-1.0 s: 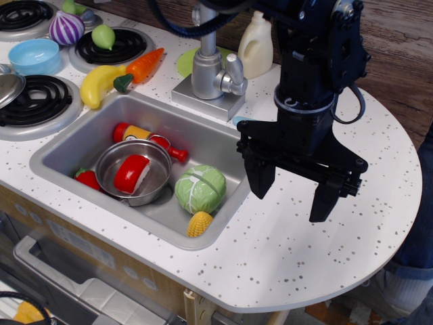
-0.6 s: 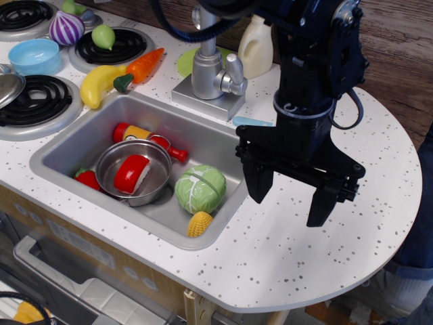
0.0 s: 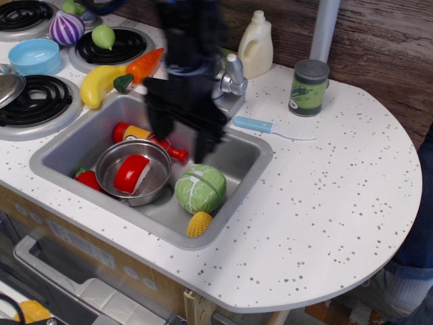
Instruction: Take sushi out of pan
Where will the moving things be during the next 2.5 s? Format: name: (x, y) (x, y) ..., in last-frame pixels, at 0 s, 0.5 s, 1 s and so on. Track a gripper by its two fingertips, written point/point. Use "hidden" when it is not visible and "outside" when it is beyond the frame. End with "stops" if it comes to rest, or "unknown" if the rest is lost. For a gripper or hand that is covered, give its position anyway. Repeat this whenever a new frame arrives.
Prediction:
red and white toy sushi: (132, 174) (132, 174) (132, 174) (149, 170) (178, 163) (202, 157)
black robot gripper: (160, 139)/(199, 162) (125, 154)/(155, 174) (116, 175)/(140, 192) (135, 176)/(158, 190) (165, 171)/(192, 183) (188, 167)/(219, 177)

